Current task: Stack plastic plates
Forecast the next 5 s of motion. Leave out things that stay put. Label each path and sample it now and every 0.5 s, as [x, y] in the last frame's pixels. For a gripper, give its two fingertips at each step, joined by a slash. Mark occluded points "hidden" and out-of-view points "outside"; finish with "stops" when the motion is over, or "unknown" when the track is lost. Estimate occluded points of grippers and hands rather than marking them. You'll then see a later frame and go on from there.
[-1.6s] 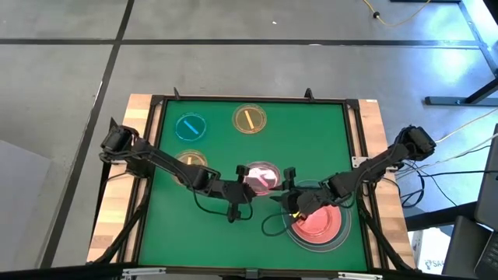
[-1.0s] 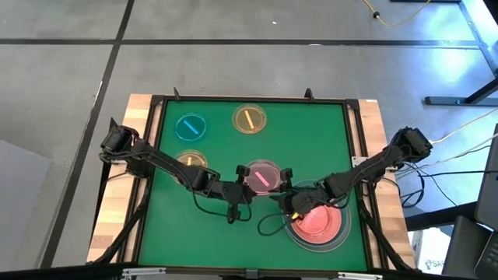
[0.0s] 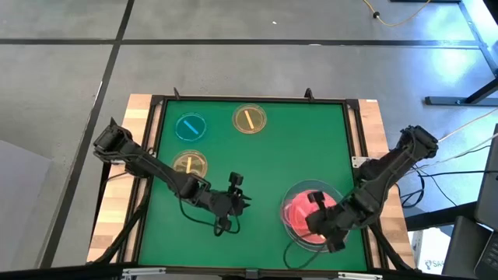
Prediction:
translucent pink plate: [301, 213] [306, 213] [311, 213] stops
translucent orange plate: [189, 167] [189, 167] [189, 167] [189, 167] [189, 167] [188, 167] [188, 165] [191, 160] [215, 163] [236, 174] [244, 185]
robot's left gripper: [251, 200]/[250, 204] [251, 197]/[250, 202] [250, 194]/[249, 199] [223, 171]/[224, 175] [205, 169]/[207, 172] [206, 170]/[209, 173] [204, 169]/[207, 172] [204, 170]/[205, 171] [216, 176]/[216, 176] [241, 197]/[241, 198] [242, 205]/[242, 206]
robot's right gripper: [309, 227]/[309, 226] [314, 232]/[314, 231] [310, 235]/[307, 226] [279, 200]/[278, 190] [277, 189]/[277, 180] [275, 189]/[276, 181] [275, 189]/[276, 181] [275, 189]/[276, 181] [276, 189]/[276, 181] [273, 203]/[271, 194] [268, 207]/[266, 198]

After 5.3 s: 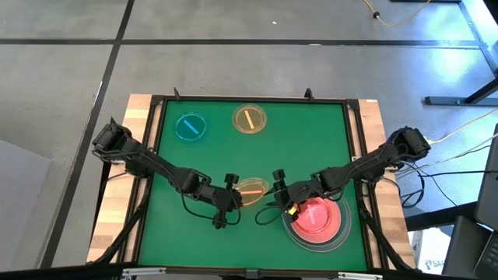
translucent orange plate: [250, 191] [251, 190] [251, 191] [256, 188] [263, 182] [289, 195] [306, 209] [310, 213] stops
robot's left gripper: [243, 205]/[243, 206] [243, 205]/[243, 206] [243, 205]/[243, 205] [244, 200]/[244, 201] [242, 198]/[241, 203] [240, 196]/[239, 201] [240, 194]/[239, 200] [241, 193]/[240, 198] [248, 168]/[249, 172] [243, 129]/[246, 137] [243, 131]/[244, 137]
robot's right gripper: [267, 204]/[264, 195] [262, 201]/[261, 194] [265, 203]/[263, 196] [264, 200]/[264, 199] [269, 196]/[269, 196] [300, 211]/[300, 211] [316, 227]/[316, 227] [313, 229]/[310, 220] [289, 205]/[288, 194] stops

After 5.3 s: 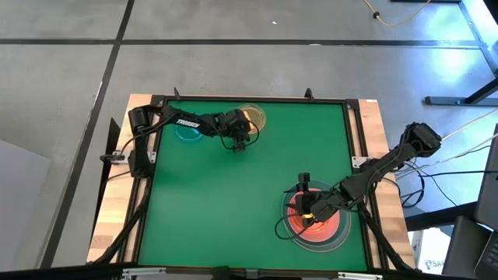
translucent orange plate: [249, 118] [247, 129] [259, 174] [262, 182] [263, 183] [265, 181] [291, 200] [306, 210] [309, 211] stops
robot's left gripper: [244, 133]/[245, 137] [248, 143]/[248, 143] [252, 186]/[252, 187] [250, 199]/[250, 199] [253, 197]/[253, 198] [256, 195]/[255, 199] [256, 192]/[254, 200] [256, 191]/[254, 198] [256, 190]/[254, 198] [243, 163]/[243, 170] [223, 144]/[226, 150]
robot's right gripper: [285, 204]/[284, 193] [285, 203]/[284, 192] [279, 201]/[278, 190] [276, 205]/[274, 194] [274, 199]/[274, 194] [274, 195]/[274, 195] [302, 210]/[302, 210] [311, 224]/[311, 224] [311, 237]/[308, 227] [284, 204]/[284, 194] [278, 197]/[278, 187]

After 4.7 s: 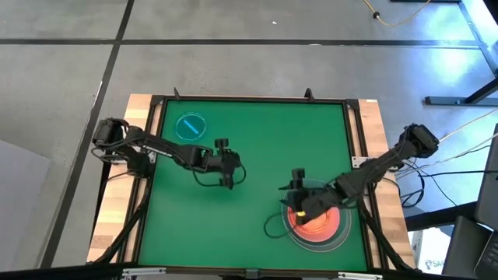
translucent blue plate: [191, 127] [191, 127] [191, 127] [191, 126] [211, 135] [243, 168] [258, 175] [262, 178] [263, 179] [269, 182] [285, 189]
robot's left gripper: [237, 158]/[238, 165] [211, 134]/[215, 139] [197, 136]/[201, 140] [198, 138]/[200, 140] [217, 147]/[217, 147] [237, 180]/[237, 180] [249, 190]/[249, 190] [255, 196]/[255, 196] [255, 197]/[255, 197] [255, 197]/[255, 197] [250, 195]/[249, 200]
robot's right gripper: [280, 201]/[279, 190] [277, 199]/[277, 188] [274, 197]/[273, 187] [273, 197]/[273, 187] [273, 195]/[273, 185] [272, 191]/[272, 181] [275, 195]/[274, 185] [275, 201]/[274, 191] [275, 196]/[274, 195] [274, 196]/[274, 196] [284, 200]/[284, 200]

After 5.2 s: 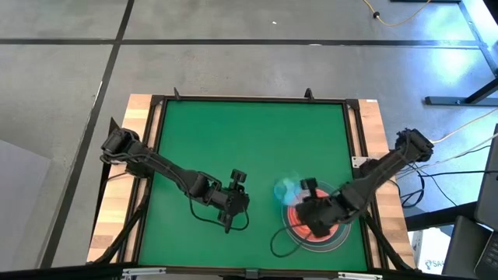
translucent blue plate: [292, 192] [308, 208] stops
robot's left gripper: [248, 195]/[247, 201] [249, 195]/[247, 200] [249, 195]/[247, 200] [245, 185]/[244, 190] [229, 160]/[229, 165] [213, 151]/[214, 156] [203, 147]/[203, 147] stops
robot's right gripper: [299, 208]/[299, 208] [314, 228]/[314, 228] [312, 231]/[311, 225] [302, 213]/[300, 203] [295, 180]/[295, 171] [295, 172]/[295, 163] [308, 164]/[308, 164] [315, 170]/[315, 169] [313, 160]/[313, 160] stops

